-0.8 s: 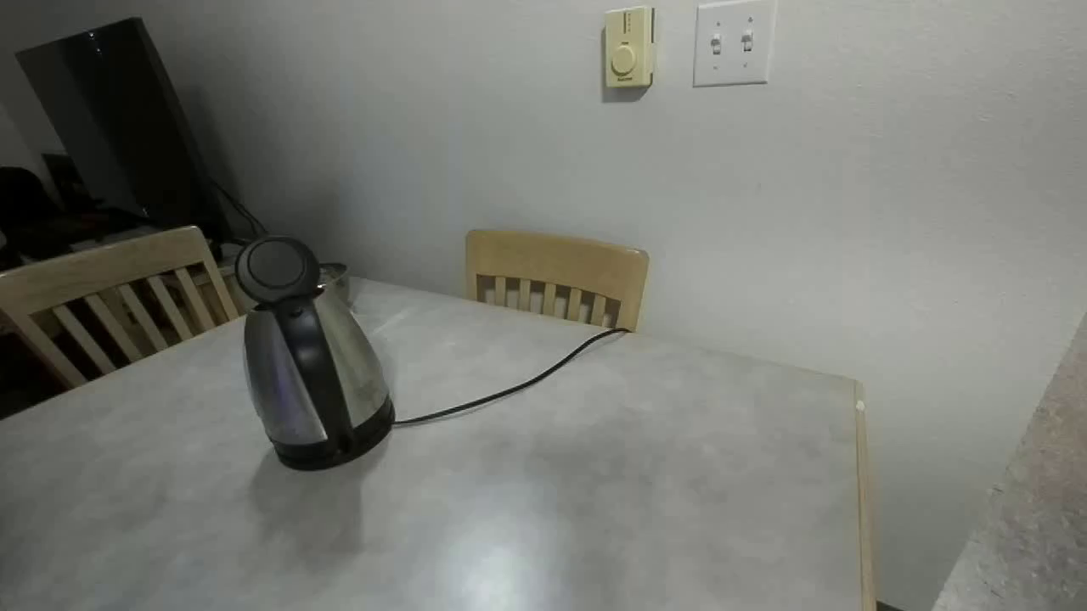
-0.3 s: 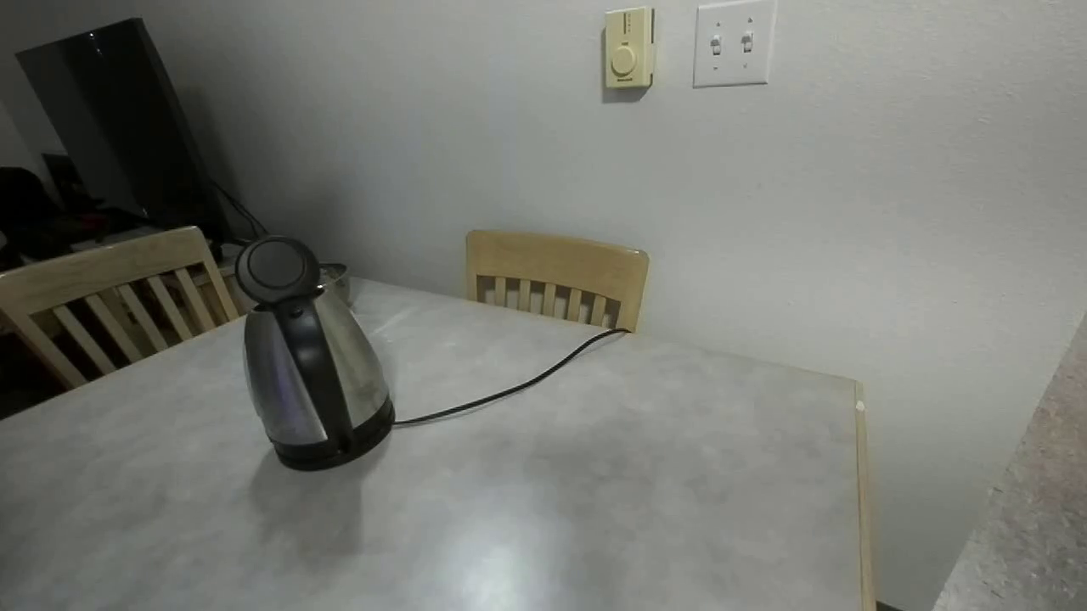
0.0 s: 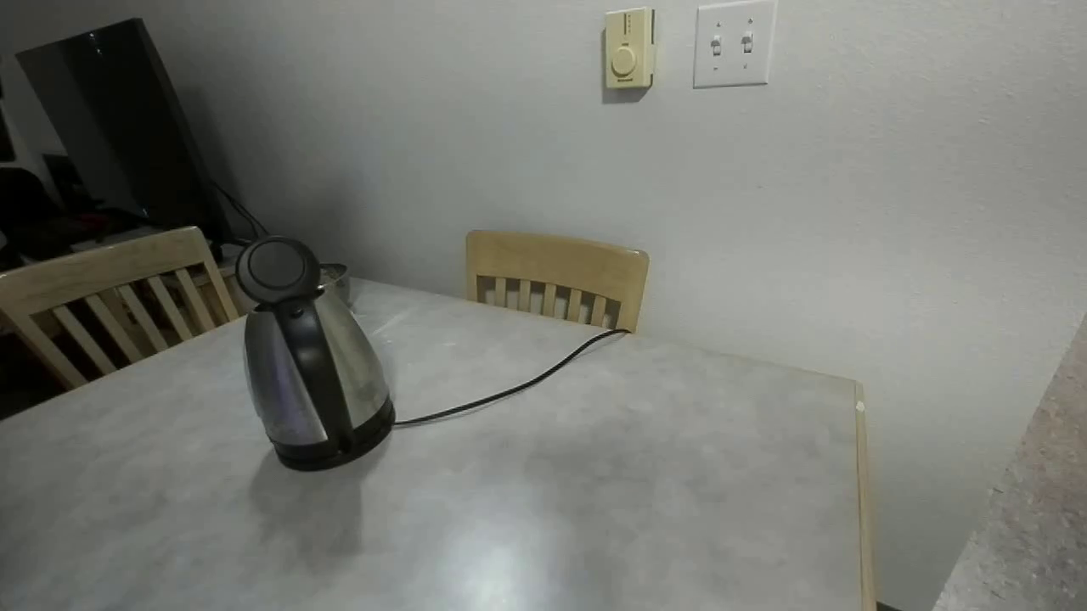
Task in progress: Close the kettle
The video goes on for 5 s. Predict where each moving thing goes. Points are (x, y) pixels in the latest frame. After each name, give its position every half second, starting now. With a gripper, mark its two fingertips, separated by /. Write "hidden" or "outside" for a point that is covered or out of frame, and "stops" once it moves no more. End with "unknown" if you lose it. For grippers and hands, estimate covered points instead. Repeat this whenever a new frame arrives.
gripper: outside (148, 215)/(137, 166) (229, 242)/(225, 192) (261, 273)/(262, 227) (236, 271)/(236, 250) (231, 251)/(231, 250) (244, 255)/(244, 255) (236, 258)/(236, 257) (252, 253)/(252, 253) (300, 246)/(300, 246) (288, 272)/(288, 271)

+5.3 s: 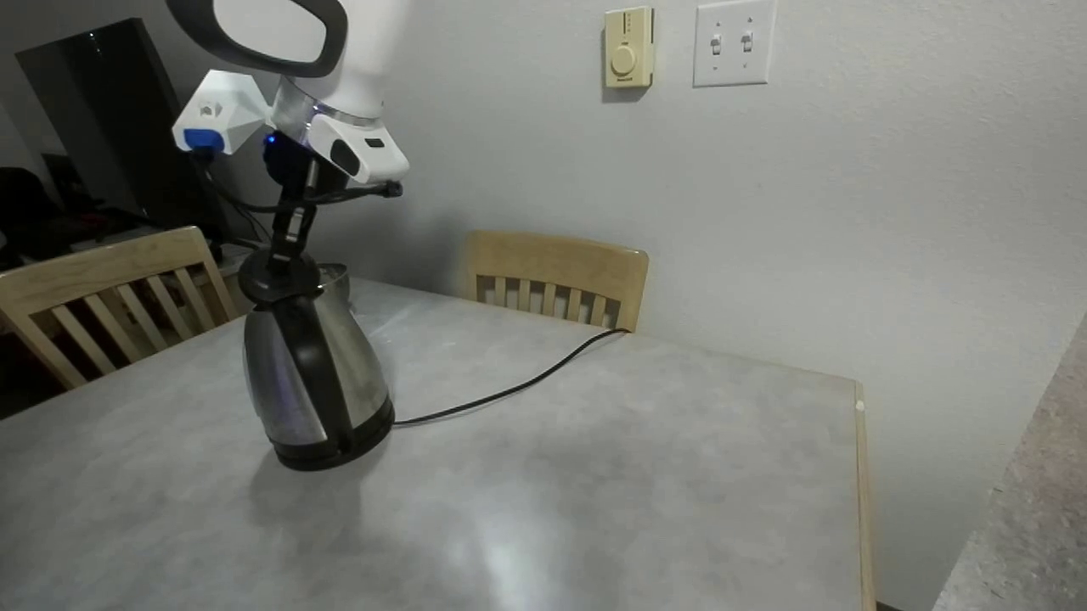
black kettle lid: (278, 275) (281, 285) (284, 294) (284, 294) (293, 297) stops
gripper: (278, 272)/(278, 271) (284, 291)/(284, 291) (281, 288)/(281, 288) (283, 288)/(283, 288) (291, 290)/(292, 290) (293, 291)/(294, 291) (269, 278)/(269, 278) (260, 257)/(260, 257) (250, 256)/(265, 254) (238, 248)/(270, 243) (230, 241)/(261, 231)

